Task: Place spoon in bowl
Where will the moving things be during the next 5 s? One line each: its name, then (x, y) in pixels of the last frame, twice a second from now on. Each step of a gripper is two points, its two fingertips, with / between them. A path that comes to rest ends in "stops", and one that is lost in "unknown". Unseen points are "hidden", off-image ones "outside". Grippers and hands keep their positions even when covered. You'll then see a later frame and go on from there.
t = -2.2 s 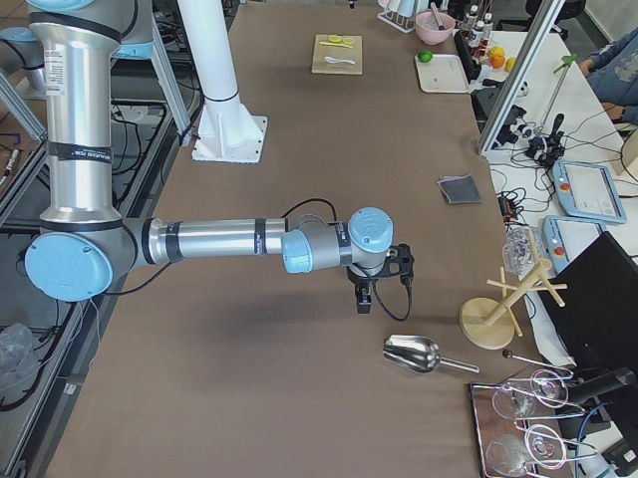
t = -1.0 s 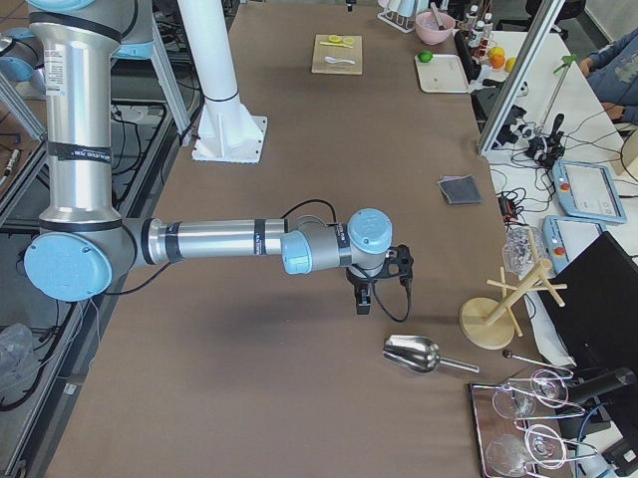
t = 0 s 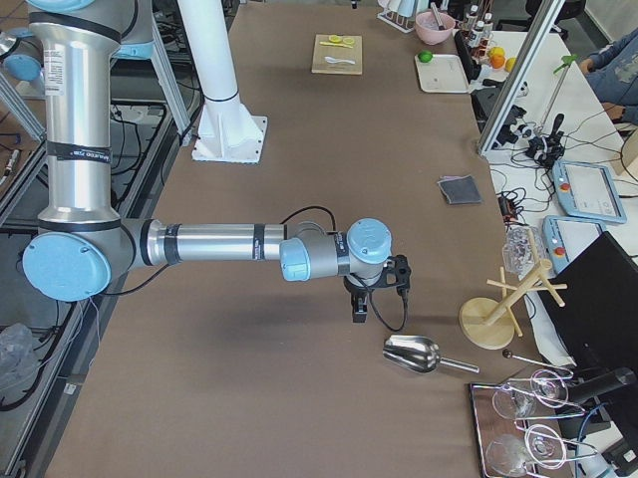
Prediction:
light green bowl: hidden hidden hidden hidden hidden hidden (368, 261) (367, 260) (367, 260) (361, 227) (354, 189)
robot's left gripper: (358, 2)/(354, 10) (358, 2)/(354, 9) (359, 2)/(354, 9) (359, 4)/(356, 11) (357, 17)/(355, 24) (352, 33)/(350, 41) (348, 41)/(346, 48) (347, 43)/(345, 50) (347, 43)/(345, 51) (343, 50)/(341, 57) (340, 56)/(338, 61)
robot's right gripper: (355, 282)/(357, 315) (356, 282)/(358, 315) (358, 280)/(362, 313) (355, 274)/(361, 306) (358, 263)/(361, 293) (373, 256)/(374, 284) (372, 259)/(374, 285) (370, 264)/(372, 287) (367, 269)/(368, 280) (372, 257)/(372, 258) (364, 203)/(363, 204)

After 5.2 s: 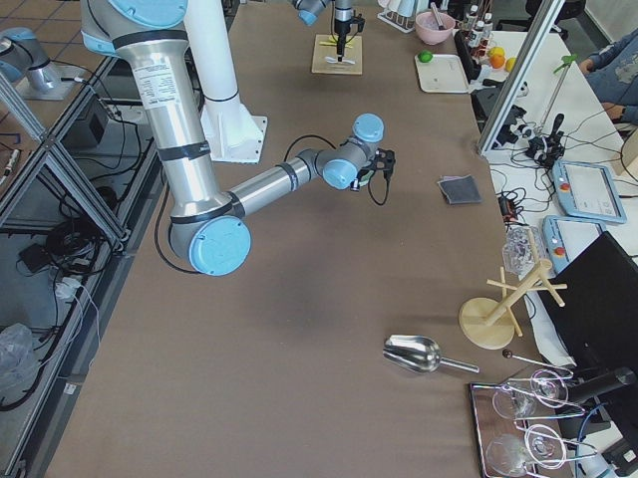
light green bowl: (351, 174) (341, 161) (331, 148) (321, 135) stops
white spoon: (338, 61) (339, 61) (341, 62) (342, 63) (341, 78) (339, 95) (322, 113) (320, 120) (322, 125) (324, 130) (324, 130)
robot's left gripper: (341, 57)/(339, 62) (342, 59)/(341, 64) (342, 61)/(341, 63) (346, 64)/(346, 65) (351, 77)/(351, 79) (345, 95)/(346, 96) (329, 112)/(329, 114) (334, 104)/(333, 109) (357, 61)/(354, 68) (365, 25)/(359, 33) outside/(354, 2)
robot's right gripper: (353, 186)/(353, 187) (332, 164)/(332, 165) (322, 153)/(322, 154) (317, 147)/(317, 148) (317, 140)/(316, 143) (339, 135)/(334, 155) (353, 178)/(351, 201) (356, 192)/(353, 216) (364, 223)/(364, 249) (367, 266)/(372, 297) (365, 283)/(372, 317)

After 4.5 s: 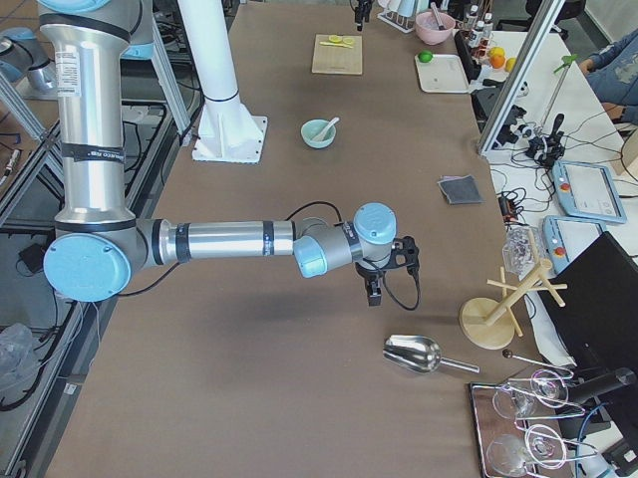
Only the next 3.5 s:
robot's left gripper: (365, 26)/(359, 34) outside/(355, 2) outside outside/(345, 1) outside/(346, 1) outside stops
robot's right gripper: (367, 265)/(372, 296) (365, 283)/(372, 317) (358, 285)/(365, 319) (354, 285)/(360, 319) (354, 283)/(361, 317) (345, 297)/(350, 332) (348, 287)/(354, 320) (354, 282)/(361, 314)

